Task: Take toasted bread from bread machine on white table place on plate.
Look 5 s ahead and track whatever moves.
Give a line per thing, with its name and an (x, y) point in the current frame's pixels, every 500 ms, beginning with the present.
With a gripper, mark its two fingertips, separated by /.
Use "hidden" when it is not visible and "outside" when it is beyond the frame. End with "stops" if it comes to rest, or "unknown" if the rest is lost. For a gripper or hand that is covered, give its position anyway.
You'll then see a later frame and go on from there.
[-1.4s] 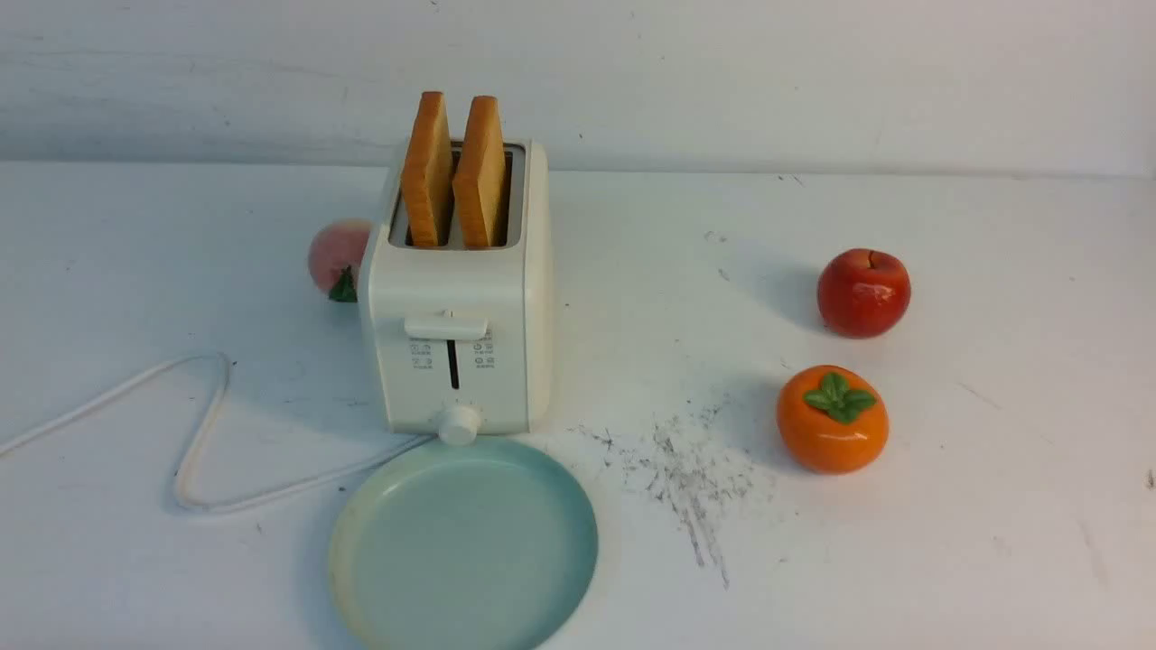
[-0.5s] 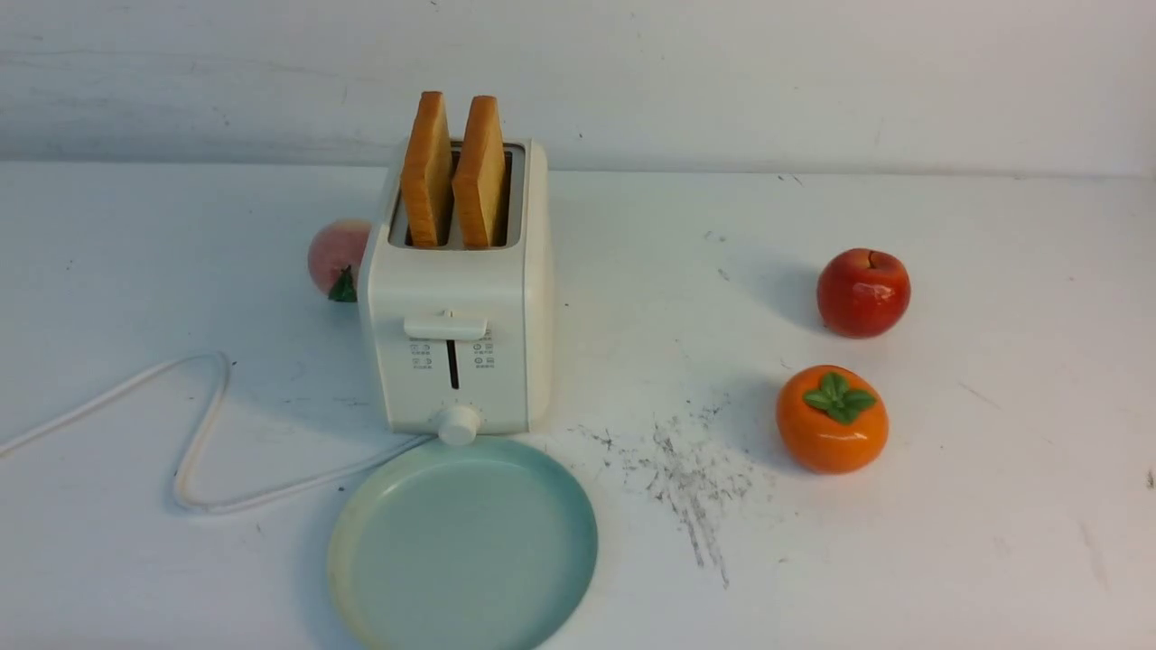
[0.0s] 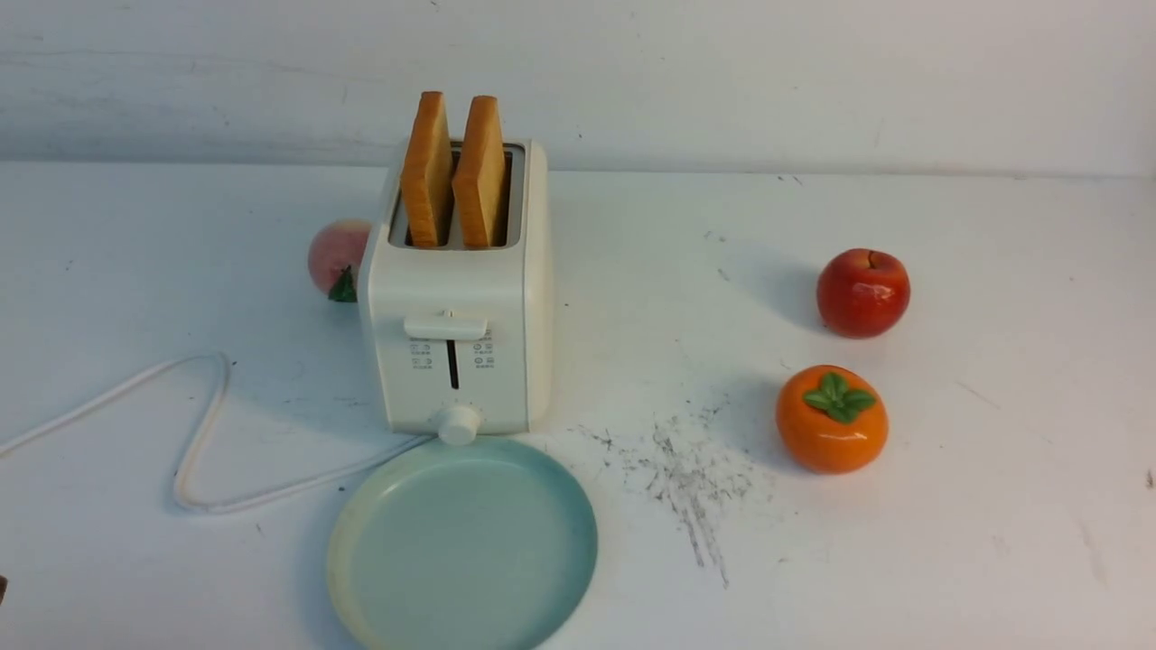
toast slice: (426, 179) (426, 179) (426, 179) (426, 179) (426, 179) (423, 179) (399, 110) (410, 166) (465, 451) (481, 513) (480, 550)
robot's left gripper: outside outside outside (33, 461)/(33, 461) (343, 216)/(343, 216) (393, 143)/(439, 139) (403, 151)/(415, 151) (331, 72)/(347, 69) (425, 448)/(436, 443) (455, 531)/(471, 525) (357, 570)/(408, 561)
robot's right gripper: outside outside outside outside (1055, 628)/(1057, 628) outside outside (1023, 627)/(1027, 627) (1016, 615)/(1021, 615) (1016, 611)/(1021, 612) (1047, 513)/(1054, 513)

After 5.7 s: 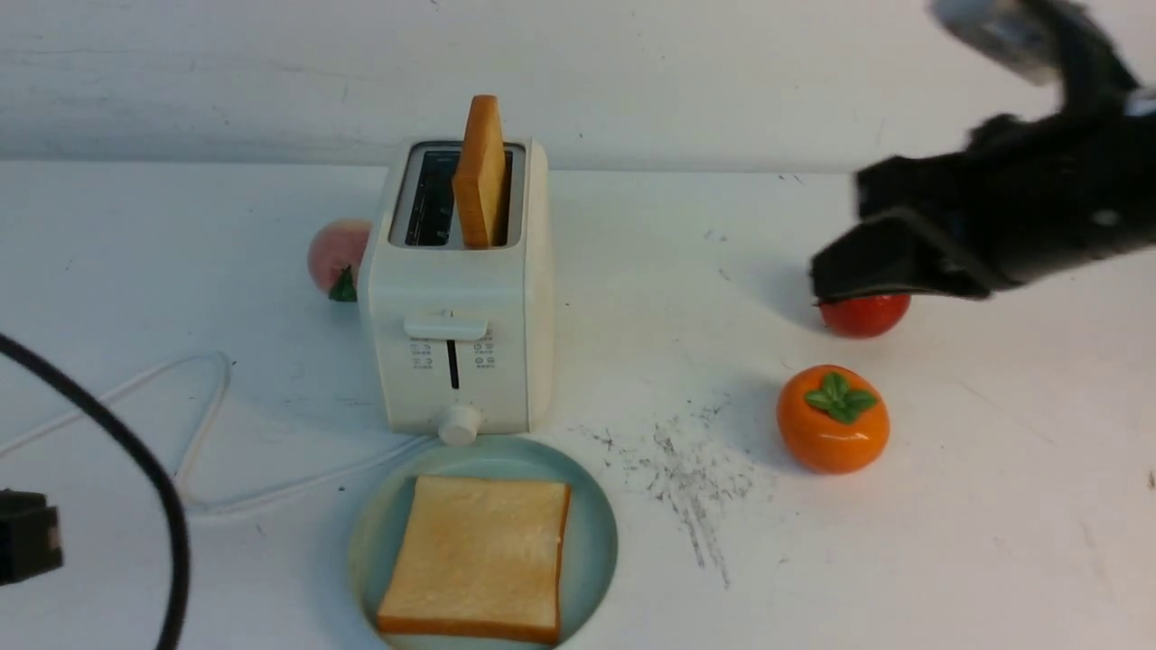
toast slice: (479, 181) (479, 181) (492, 176) (560, 92) (450, 524) (453, 558) (495, 549) stops
robot's left gripper: (35, 520)/(35, 520) outside outside outside outside outside outside outside outside outside (52, 502)/(54, 501)
robot's right gripper: (815, 273)/(822, 274) (492, 180)/(547, 170) (468, 173)/(516, 169) (555, 38)/(577, 31) (450, 440)/(464, 431) (458, 496)/(470, 487) (537, 477)/(580, 446) (734, 287)/(751, 276) outside outside outside

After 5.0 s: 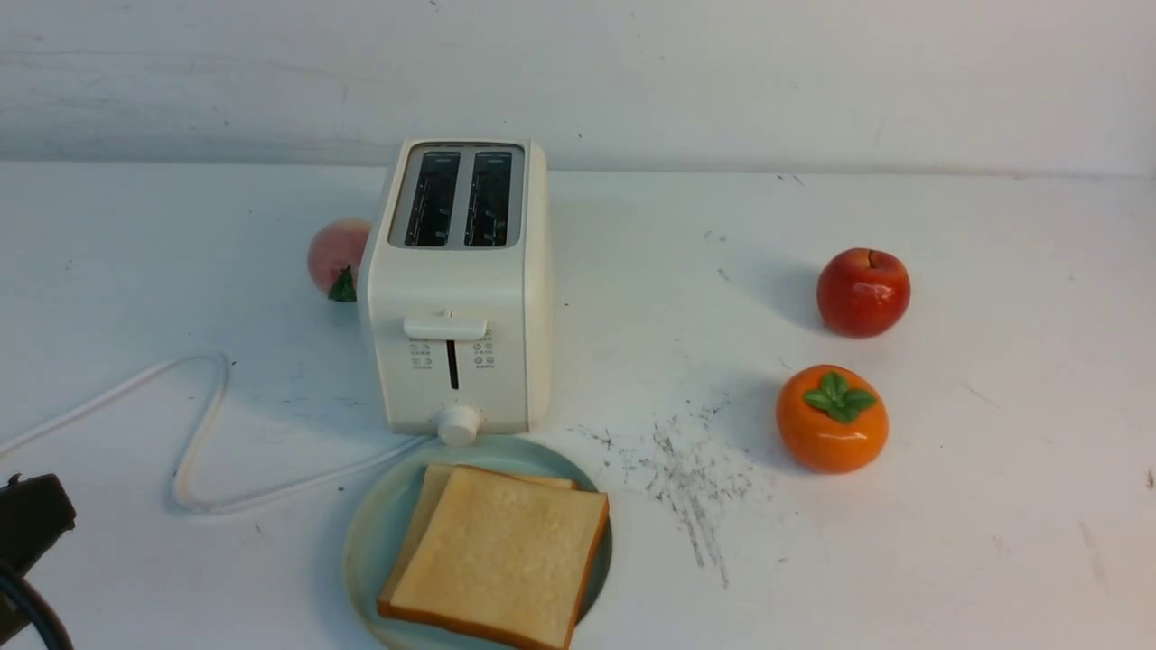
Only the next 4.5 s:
robot's left gripper: (52, 502)/(54, 501) (55, 514)/(60, 513) (47, 593)/(54, 592) outside outside stops

